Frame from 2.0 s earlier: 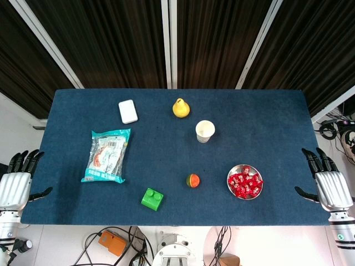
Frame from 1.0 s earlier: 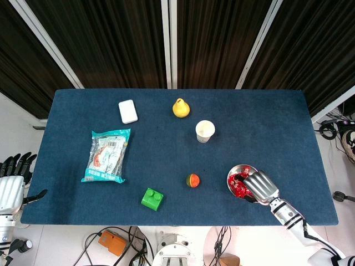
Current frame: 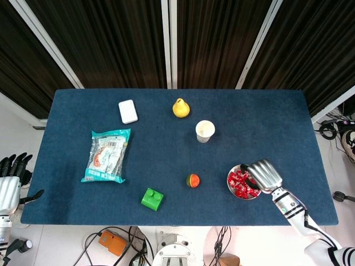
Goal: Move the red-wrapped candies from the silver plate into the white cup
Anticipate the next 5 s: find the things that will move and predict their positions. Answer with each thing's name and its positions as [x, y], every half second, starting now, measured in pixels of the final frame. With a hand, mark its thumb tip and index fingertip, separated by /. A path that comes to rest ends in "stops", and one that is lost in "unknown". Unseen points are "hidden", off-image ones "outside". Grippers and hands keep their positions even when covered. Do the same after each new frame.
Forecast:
red-wrapped candy: [242, 177] [225, 136] [207, 129] [203, 135] stops
red-wrapped candy: [232, 181] [232, 181] [232, 181] [232, 181] [232, 181] [231, 180] [236, 174] [226, 139] [206, 124] [206, 133] [206, 133]
right robot hand: [246, 180]/[242, 171] [227, 139]/[226, 132] [211, 130]/[209, 124] [226, 148]/[221, 136] [237, 181]/[232, 167] [233, 187]/[229, 175] [234, 180]/[232, 170] [224, 143]/[224, 136] [206, 128]/[205, 120] [221, 137]/[216, 122] [242, 178]/[237, 162]

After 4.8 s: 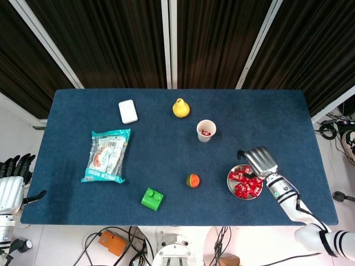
red-wrapped candy: [235, 177] [235, 176] [236, 176] [232, 157] [218, 137] [209, 127] [207, 130] stops
left robot hand: [47, 191]/[35, 155] [44, 193]/[33, 157] [42, 193]/[30, 158] stops
right robot hand: [243, 175]/[239, 158] [239, 182]/[234, 167] [237, 180]/[234, 171] [231, 161]/[230, 153] [216, 140]/[215, 134] [207, 130]/[205, 120] [208, 135]/[202, 115] [222, 145]/[219, 127] [248, 184]/[245, 168] [252, 186]/[250, 172] [248, 182]/[247, 173]

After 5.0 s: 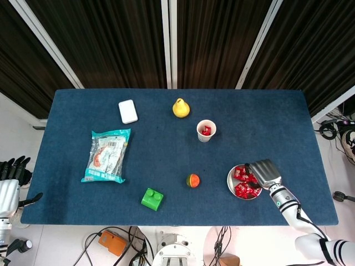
red-wrapped candy: [246, 177] [245, 173] [236, 150] [220, 132] [206, 126] [206, 131] stops
red-wrapped candy: [245, 170] [246, 170] [245, 171] [245, 171] [245, 171] [245, 171] [245, 171] [245, 171] [247, 172] [247, 166] [222, 129]
right robot hand: [248, 182]/[247, 173] [246, 176]/[245, 168] [239, 153]/[238, 146] [224, 135]/[223, 129] [210, 128]/[209, 122] [217, 140]/[215, 129] [244, 170]/[240, 158] [250, 178]/[246, 165] [246, 177]/[243, 167] [243, 168]/[243, 163] [219, 134]/[217, 127]

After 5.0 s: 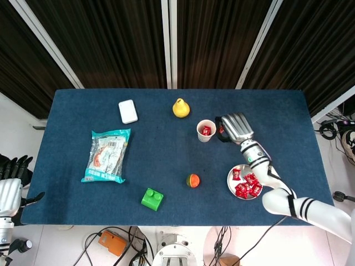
red-wrapped candy: [222, 129] [208, 126] [203, 128] stops
red-wrapped candy: [236, 175] [236, 175] [236, 175] [236, 175] [236, 175] [237, 176] [238, 172] [220, 133] [203, 126] [208, 129] [210, 130]
right robot hand: [219, 134]/[217, 127] [205, 130]/[204, 124] [204, 131]/[201, 121] [239, 173]/[234, 160] [240, 179]/[233, 166] [240, 182]/[232, 170] [238, 175]/[235, 167] [219, 136]/[218, 129] [203, 129]/[200, 122] [217, 138]/[213, 127] [239, 172]/[234, 160]

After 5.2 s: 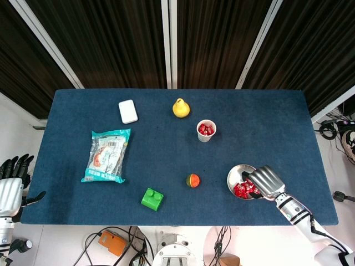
red-wrapped candy: [246, 188] [246, 188] [245, 186] [242, 174] [227, 134] [207, 126] [205, 129] stops
red-wrapped candy: [239, 188] [239, 188] [238, 187] [236, 185] [237, 184] [237, 184] [237, 184] [237, 184] [237, 184] [237, 184] [234, 180]
right robot hand: [250, 193]/[244, 180] [251, 193]/[245, 180] [247, 193]/[243, 180] [243, 179]/[241, 169] [227, 139]/[226, 130] [208, 130]/[207, 121] [211, 132]/[207, 120] [234, 166]/[230, 154] [241, 188]/[237, 177] [239, 188]/[237, 178] [236, 182]/[235, 175]

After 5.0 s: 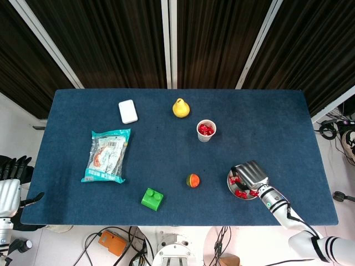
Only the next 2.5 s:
red-wrapped candy: [234, 180] [227, 136] [208, 127] [210, 128] stops
left robot hand: [44, 193]/[31, 157] [45, 192]/[33, 156] [43, 193]/[30, 158] [43, 194]/[30, 158] [45, 192]/[32, 157] [51, 190]/[40, 154]
right robot hand: [236, 182]/[235, 175] [228, 139]/[228, 132] [209, 130]/[207, 122] [214, 132]/[209, 120] [232, 140]/[228, 115] [278, 158]/[281, 125]

